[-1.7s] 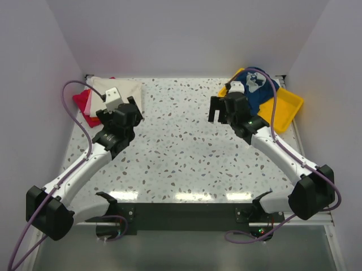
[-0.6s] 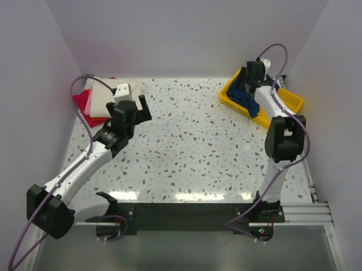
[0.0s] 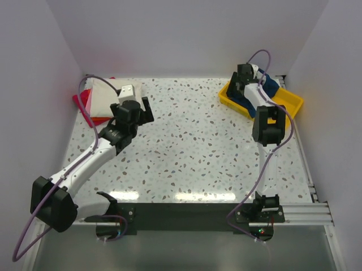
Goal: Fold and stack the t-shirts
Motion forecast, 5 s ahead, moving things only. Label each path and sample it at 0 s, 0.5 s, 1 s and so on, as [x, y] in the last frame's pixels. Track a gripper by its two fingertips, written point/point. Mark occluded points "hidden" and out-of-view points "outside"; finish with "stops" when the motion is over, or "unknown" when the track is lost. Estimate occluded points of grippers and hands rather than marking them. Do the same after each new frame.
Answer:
navy Mickey Mouse t-shirt: [253, 90] [248, 83] [243, 76] [201, 100] [194, 129] [194, 129] [194, 129] [194, 129] [194, 129] [189, 127] [182, 128]
robot's left gripper: [128, 114]/[149, 110] [124, 114]/[145, 109] [120, 113]/[141, 107] [116, 116]/[137, 110] [142, 131]/[160, 132] [175, 141]/[186, 145] [182, 141]/[187, 143] [179, 145]/[183, 147] [180, 147]/[182, 147] [173, 135]/[173, 135] [147, 146]/[147, 146]
robot's right gripper: [233, 91]/[249, 96] [243, 95]/[243, 95] [239, 41]/[240, 41] [210, 63]/[226, 63] [206, 128]/[223, 129] [206, 135]/[222, 139] [207, 135]/[223, 140] [207, 135]/[223, 140] [207, 135]/[223, 140] [212, 128]/[227, 133] [202, 124]/[214, 128]

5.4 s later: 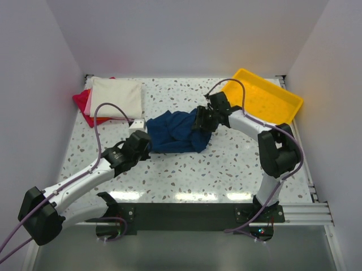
navy Mickey Mouse t-shirt: [177, 133] [173, 122] [175, 125] [178, 136] [177, 137] [177, 137] [177, 137] [177, 137] [168, 121] [171, 94] [180, 81]
robot's left gripper: [145, 150]/[145, 150] [126, 131]/[126, 131] [93, 98]/[93, 98] [124, 141]/[124, 141] [125, 141]/[125, 141] [125, 142]/[125, 142] [124, 141]/[124, 141] [123, 141]/[123, 141] [106, 104]/[106, 104] [85, 59]/[85, 59] [60, 31]/[60, 31]
robot's right gripper: [191, 129]/[200, 131] [193, 114]/[193, 114] [220, 107]/[228, 109] [209, 134]/[219, 136] [181, 155]/[190, 153] [181, 153]/[190, 149] [183, 156]/[187, 154] [188, 158]/[188, 158] [216, 96]/[216, 96] [243, 45]/[243, 45] outside

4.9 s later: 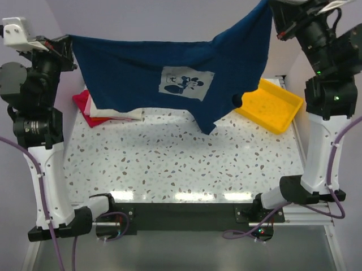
navy Mickey Mouse t-shirt: [178, 75] [187, 105] [176, 121] [168, 68] [189, 107] [182, 126] [174, 143] [171, 151] [171, 152] [171, 147] [171, 141]
robot's left gripper: [68, 35]/[68, 35] [71, 33]/[71, 33] [105, 61]/[105, 61] [74, 53]/[74, 53] [22, 72]/[22, 72] [91, 83]/[91, 83] [95, 101]/[115, 97] [110, 136]/[127, 128] [115, 152]/[132, 143] [116, 142]/[132, 134] [117, 134]/[133, 127]
robot's right gripper: outside outside [224, 35]/[224, 35] [251, 5]/[251, 5] [318, 0]/[318, 0] [232, 6]/[232, 6] [190, 85]/[203, 85] [182, 103]/[197, 99] [181, 126]/[195, 124] [183, 121]/[197, 121] [185, 113]/[199, 114]

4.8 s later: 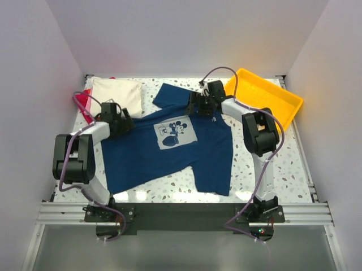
navy Mickey Mouse t-shirt: [171, 141] [171, 141] [171, 141] [171, 138] [171, 134] [171, 131] stops
robot's left gripper: [117, 134]/[133, 127] [110, 130]/[127, 122] [113, 157]/[129, 147] [115, 157]/[131, 147] [112, 146]/[128, 137] [106, 145]/[122, 135] [103, 173]/[113, 157] [105, 178]/[109, 169] [106, 172]/[107, 170] [108, 162]/[108, 162] [108, 160]/[108, 160]
robot's right gripper: [185, 113]/[198, 114] [187, 116]/[200, 116] [185, 128]/[199, 128] [185, 129]/[198, 130] [182, 120]/[195, 121] [180, 115]/[194, 116] [180, 114]/[192, 115] [182, 117]/[195, 118] [184, 120]/[197, 121] [199, 151]/[214, 150] [211, 172]/[223, 172]

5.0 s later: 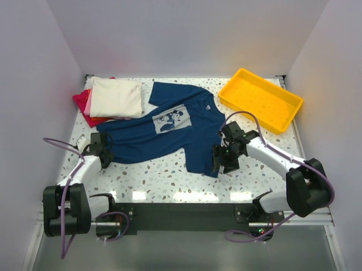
robot's left gripper: [109, 160]/[109, 160] [108, 160]/[108, 160] [109, 161]/[109, 161] [110, 165]/[110, 165] [112, 168]/[112, 168] [109, 168]/[109, 168] [110, 163]/[110, 163] [111, 152]/[111, 152] [107, 147]/[107, 147] [101, 149]/[101, 149] [101, 149]/[101, 149]
robot's right gripper: [211, 172]/[223, 172] [212, 177]/[220, 177] [215, 177]/[217, 177] [217, 175]/[217, 175] [224, 173]/[224, 173] [232, 180]/[232, 180] [224, 165]/[224, 165] [212, 130]/[212, 130] [206, 112]/[206, 112] [210, 104]/[210, 104] [210, 102]/[210, 102]

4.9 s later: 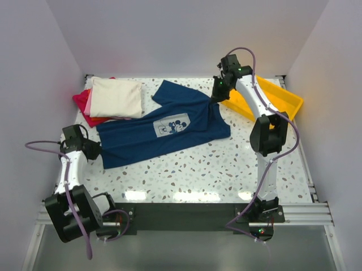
robot's left gripper: [101, 149]/[101, 149] [101, 150]/[101, 150] [94, 150]/[106, 134] [113, 151]/[125, 138] [114, 156]/[127, 143] [113, 158]/[126, 146] [113, 159]/[126, 146] [113, 159]/[126, 146] [113, 158]/[126, 145] [113, 158]/[125, 145] [111, 161]/[124, 148]
robot's right gripper: [211, 102]/[211, 102] [210, 102]/[210, 102] [202, 97]/[210, 99] [202, 126]/[208, 127] [201, 126]/[207, 127] [202, 130]/[205, 130] [201, 129]/[201, 129] [188, 117]/[188, 117] [180, 113]/[180, 113] [173, 111]/[182, 114] [205, 114]/[215, 117]

